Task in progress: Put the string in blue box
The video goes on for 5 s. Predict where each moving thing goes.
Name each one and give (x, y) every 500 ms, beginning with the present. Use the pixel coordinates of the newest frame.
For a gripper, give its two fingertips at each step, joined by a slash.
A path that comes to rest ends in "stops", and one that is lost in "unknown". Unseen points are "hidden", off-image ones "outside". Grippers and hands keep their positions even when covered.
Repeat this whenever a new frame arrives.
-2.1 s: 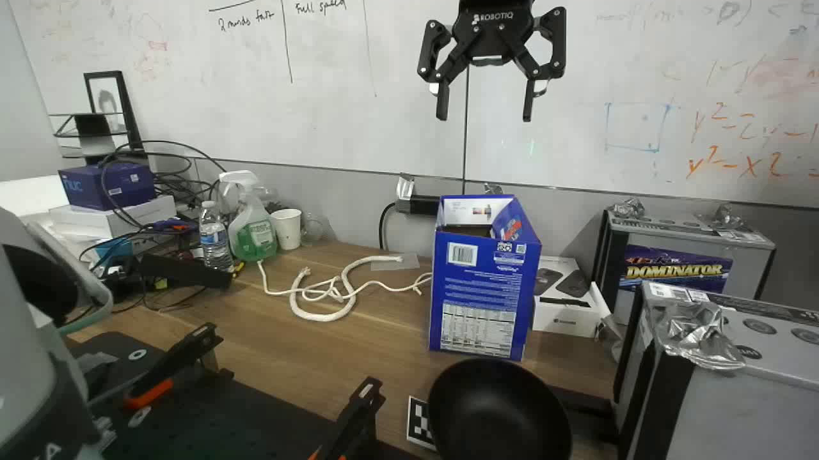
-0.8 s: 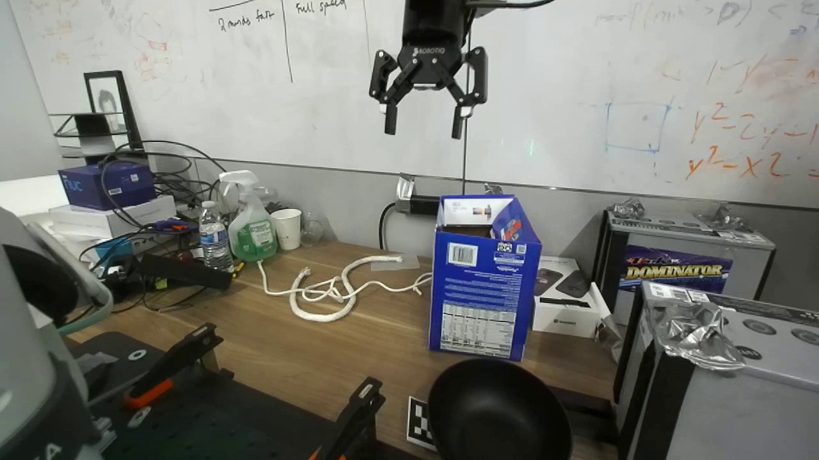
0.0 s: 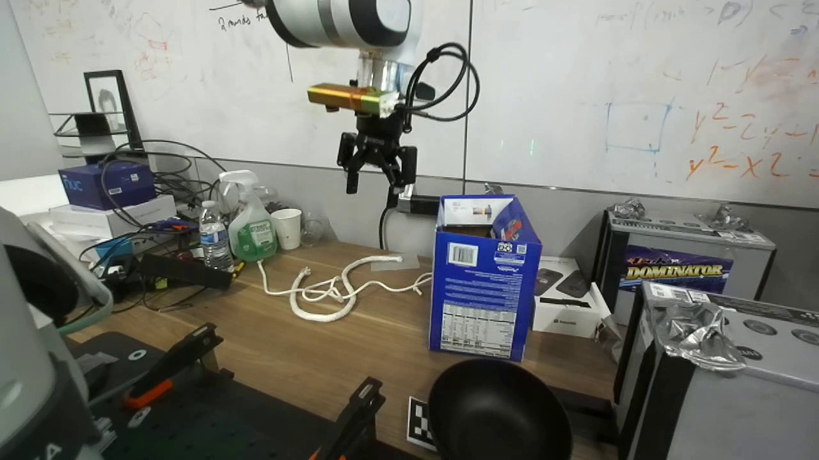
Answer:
gripper: (392, 207)/(354, 195) (365, 236)/(343, 221) (349, 253)/(341, 234) (341, 272)/(341, 253) (327, 288)/(330, 270) (326, 299)/(331, 281) (333, 300)/(338, 283) (332, 303)/(339, 286) stops

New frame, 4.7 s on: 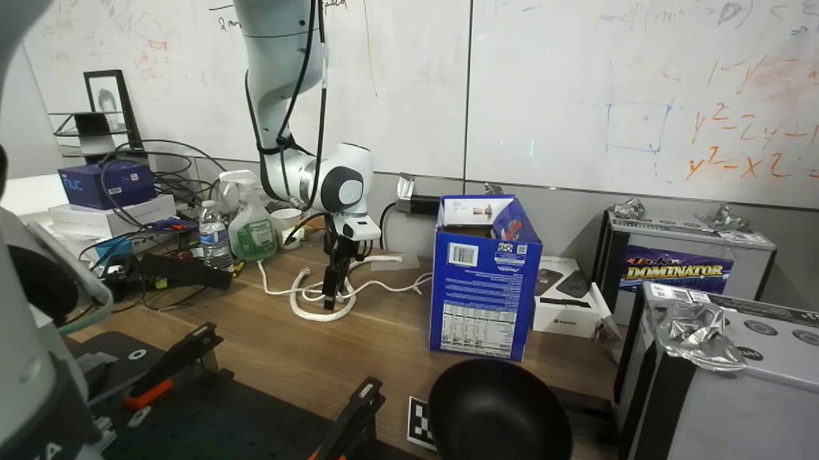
thin white string: (339, 287) (339, 287) (339, 287) (340, 286) (346, 272) (370, 235) (402, 203) (436, 183) (462, 175) (463, 205) (465, 214)
thick white rope: (337, 289) (337, 289) (337, 289) (337, 289) (337, 289) (337, 289) (337, 289) (365, 294) (389, 299) stops
gripper: (330, 309)/(338, 292) (331, 308)/(338, 293) (334, 304)/(336, 299) (336, 301)/(337, 300) (359, 271)/(359, 270) (380, 206)/(380, 205) (424, 156)/(423, 156) (481, 113)/(479, 113) (506, 115)/(503, 116) (511, 168)/(509, 168) (511, 188)/(509, 188)

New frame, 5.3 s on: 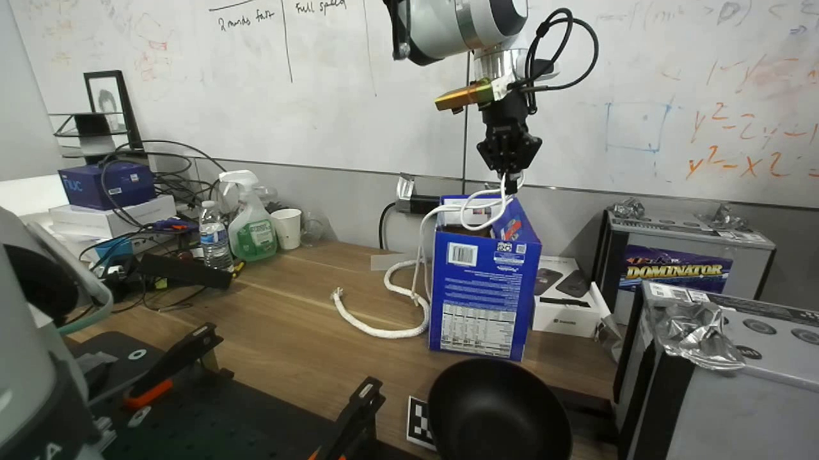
thin white string: (466, 218) (463, 225) (448, 253) (448, 253) (448, 253) (448, 253) (448, 253) (451, 254) stops
gripper: (513, 194)/(510, 193) (513, 196)/(507, 195) (518, 192)/(488, 190) (482, 168)/(443, 167) (408, 184)/(373, 177) (378, 235)/(345, 224) (380, 277)/(346, 267) (397, 298)/(361, 292) (396, 309)/(366, 298) (377, 314)/(358, 298) (378, 327)/(370, 310)

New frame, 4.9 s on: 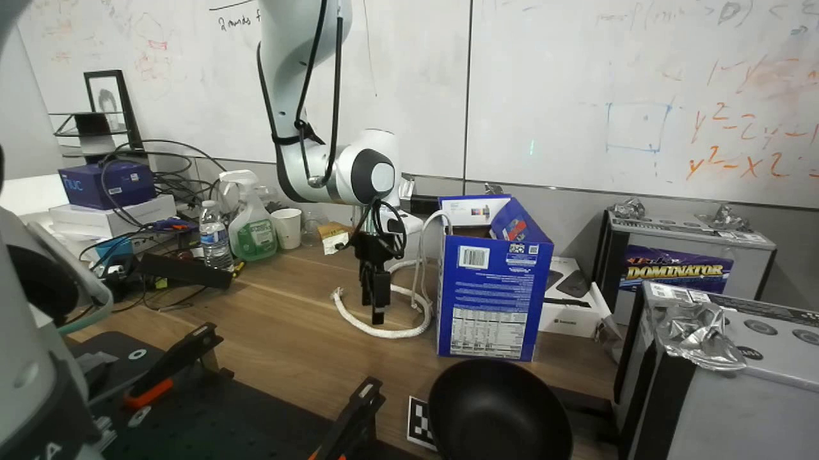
thick white rope: (389, 303) (389, 303) (389, 303) (389, 303) (389, 303) (386, 301) (389, 289) (405, 244) (432, 198) (460, 162) (476, 168)
gripper: (378, 323)/(367, 306) (376, 337)/(372, 318) (378, 341)/(377, 320) (379, 341)/(379, 319) (379, 339)/(379, 324) (379, 336)/(379, 333) (388, 317)/(388, 314) (398, 241)/(396, 238) (447, 162)/(444, 161) (478, 114)/(476, 115) (497, 119)/(496, 120)

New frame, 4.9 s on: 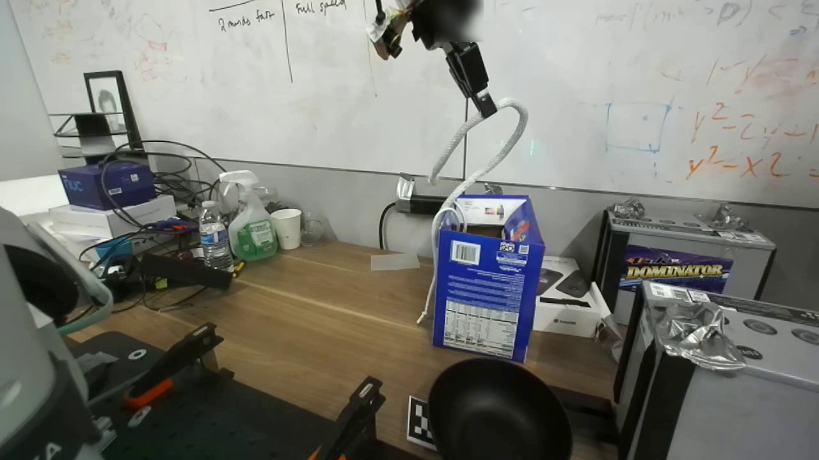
thick white rope: (475, 161) (481, 189) (471, 216) (469, 216) (457, 216) stops
gripper: (493, 114)/(491, 114) (508, 156)/(506, 156) (509, 206)/(507, 205) (508, 226)/(505, 225) (488, 231)/(485, 229) (479, 235)/(476, 233) (489, 237)/(475, 228) (491, 202)/(467, 192) (424, 172)/(402, 164) (379, 179)/(365, 169) (407, 196)/(403, 186)

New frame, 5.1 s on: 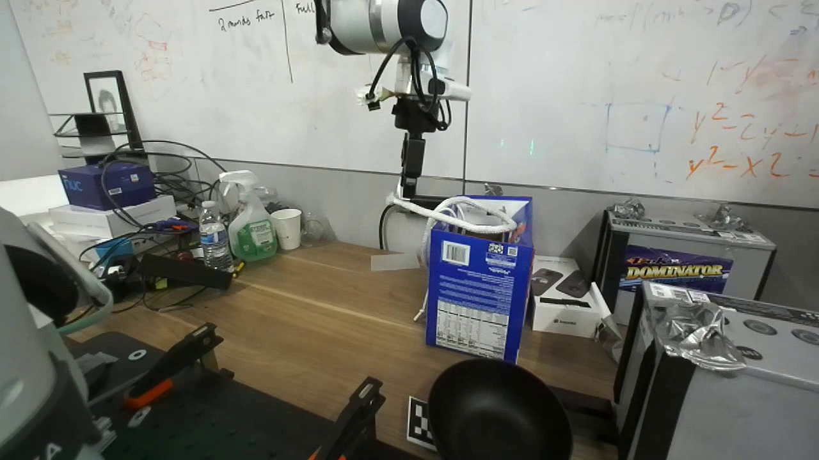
thin white string: (447, 258) (447, 258) (447, 258) (447, 258) (451, 258) (457, 257) (462, 256) (464, 247) (466, 238) (464, 222) (462, 207)
thick white rope: (454, 217) (454, 217) (454, 217) (454, 217) (459, 216) (465, 216) (470, 213) (472, 204) (473, 195) (481, 172) (489, 148)
blue cardboard box: (480, 280) (480, 280) (480, 280) (480, 280) (485, 280) (491, 280) (497, 280) (501, 278) (504, 277) (500, 279) (495, 280)
gripper: (410, 198)/(407, 188) (415, 208)/(417, 198) (406, 208)/(409, 201) (409, 214)/(412, 206) (427, 226)/(426, 216) (442, 232)/(437, 222) (445, 234)/(442, 229) (450, 228)/(449, 226) (459, 208)/(457, 206) (462, 186)/(460, 184) (482, 157)/(480, 156)

